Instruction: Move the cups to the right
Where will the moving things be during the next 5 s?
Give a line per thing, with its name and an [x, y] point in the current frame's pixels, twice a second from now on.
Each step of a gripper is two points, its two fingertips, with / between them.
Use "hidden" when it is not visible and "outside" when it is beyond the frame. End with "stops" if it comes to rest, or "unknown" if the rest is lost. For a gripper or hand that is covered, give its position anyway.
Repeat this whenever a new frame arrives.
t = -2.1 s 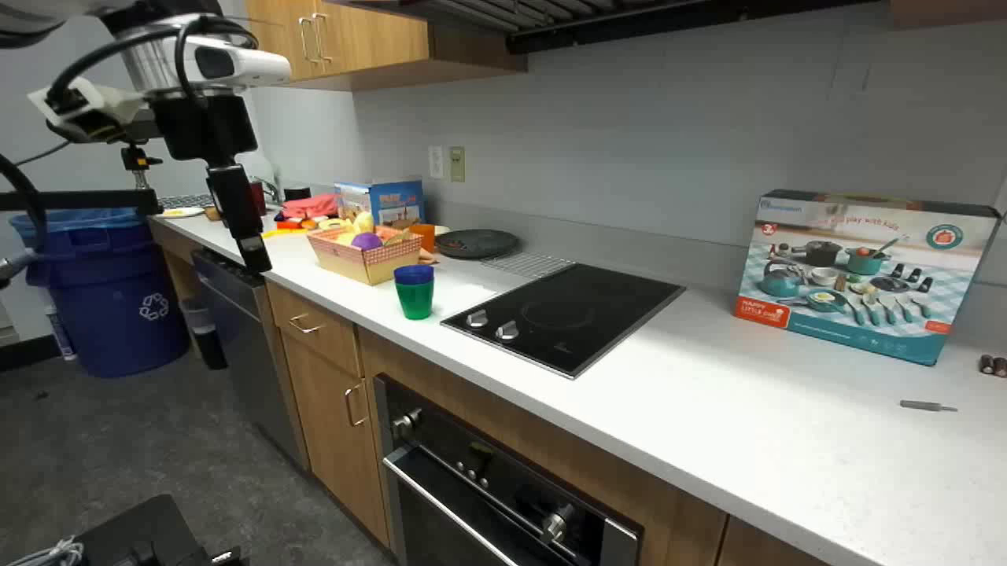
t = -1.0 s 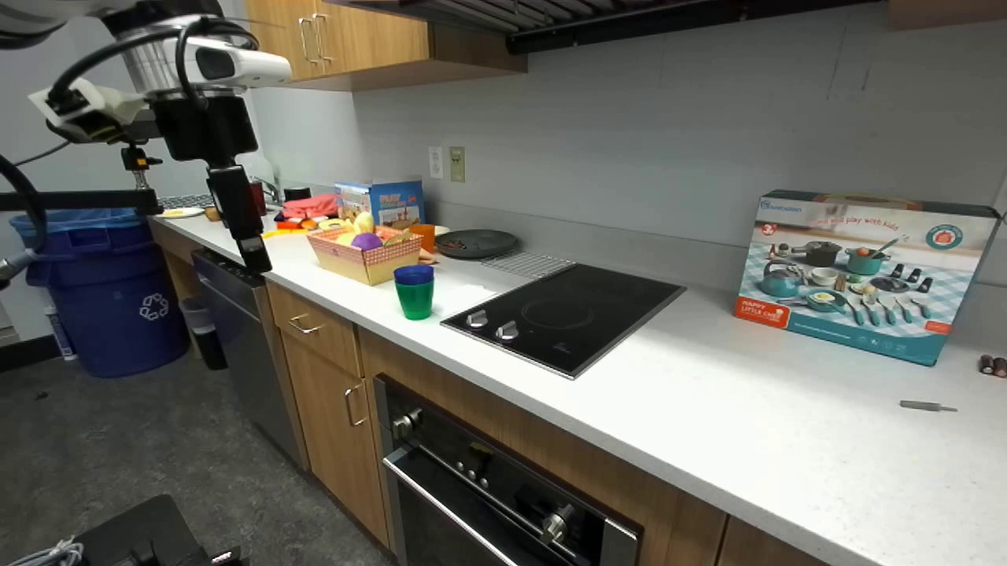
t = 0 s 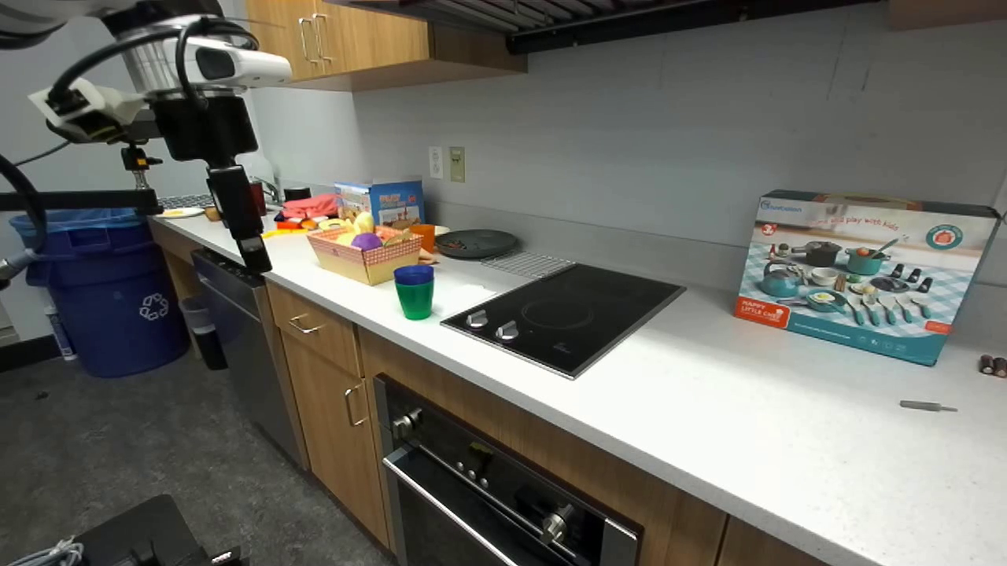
gripper: [262, 270]/[254, 256] [285, 292]/[273, 275] [332, 340]/[317, 318] [341, 339]/[325, 317] [362, 312]/[346, 291] [403, 272]/[386, 252] [420, 274]/[398, 258] [434, 280]/[411, 266] [432, 287]/[410, 275] [431, 300]/[409, 288] [432, 297]/[418, 289]

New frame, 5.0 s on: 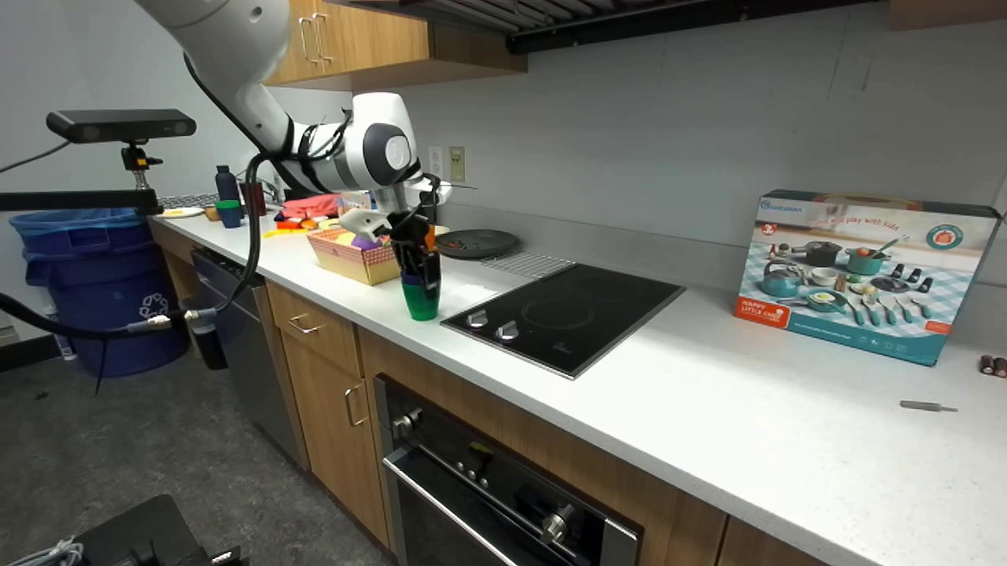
stacked green and blue cups: [422, 292] [420, 291] [434, 283] [470, 262] [518, 266] [556, 284] [575, 310] [592, 334] [603, 351] stops
gripper: [432, 297]/[418, 289] [432, 296]/[430, 295] [446, 290]/[444, 289] [475, 264]/[474, 262] [531, 274]/[531, 272] [563, 297]/[562, 295] [578, 324]/[577, 322] [596, 350]/[596, 346] [603, 367]/[603, 363] [605, 371]/[610, 348] [598, 340]/[606, 308]

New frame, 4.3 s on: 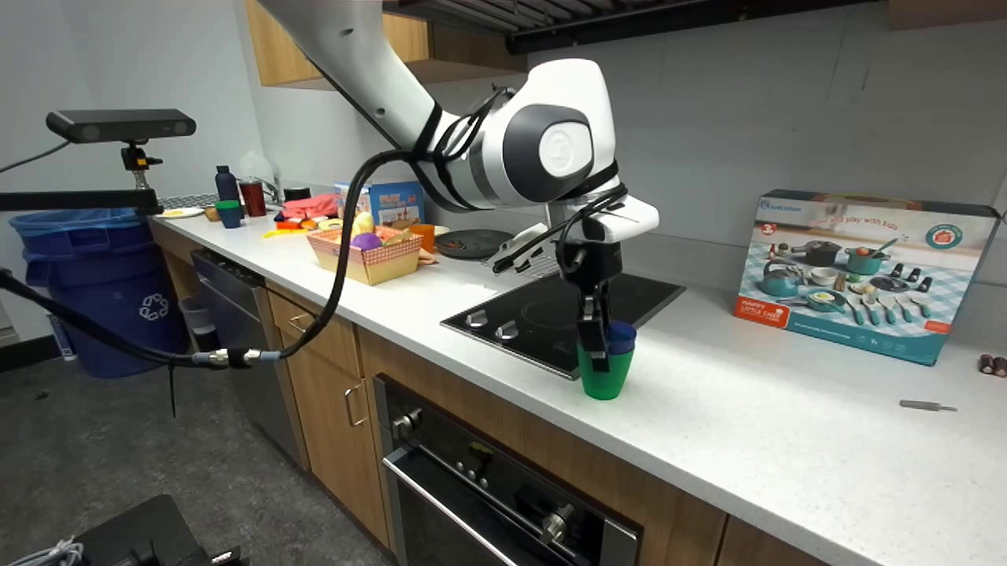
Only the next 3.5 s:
gripper: [604, 372]/[606, 358] [604, 359]/[612, 327] [579, 315]/[585, 284] [532, 286]/[524, 262] [500, 284]/[479, 266] [468, 279]/[443, 265] [420, 284]/[402, 268] [396, 284]/[385, 267]

